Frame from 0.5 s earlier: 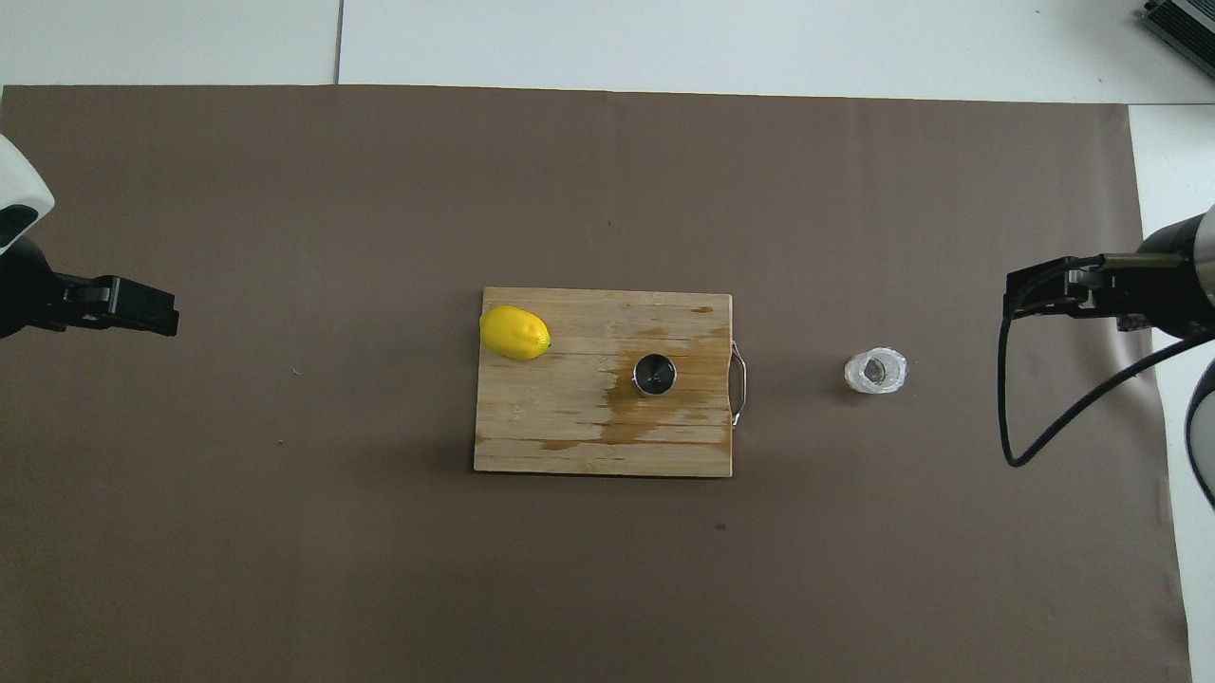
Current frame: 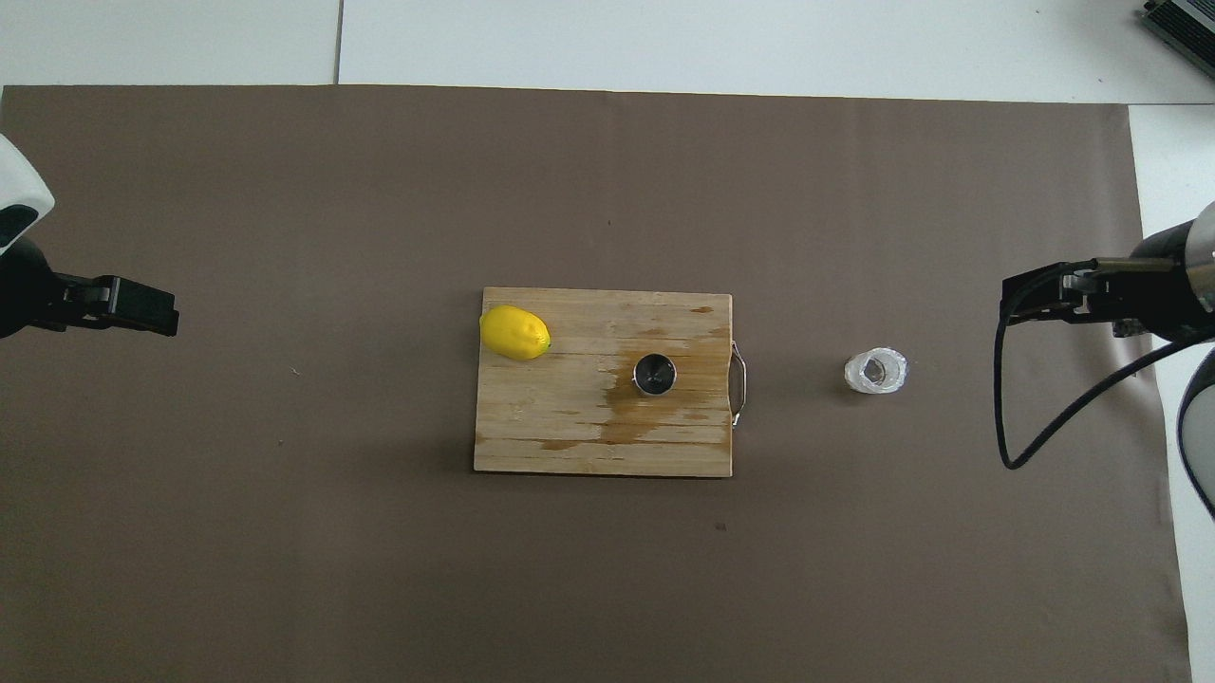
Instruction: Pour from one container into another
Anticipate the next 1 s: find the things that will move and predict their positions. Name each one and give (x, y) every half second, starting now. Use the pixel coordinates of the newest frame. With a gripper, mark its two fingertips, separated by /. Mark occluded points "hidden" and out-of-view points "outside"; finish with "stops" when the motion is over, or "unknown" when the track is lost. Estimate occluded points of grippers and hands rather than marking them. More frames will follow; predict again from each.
robot's right gripper: (1112, 321)/(1005, 311) (1135, 321)/(1028, 307) (1186, 333)/(1079, 316)

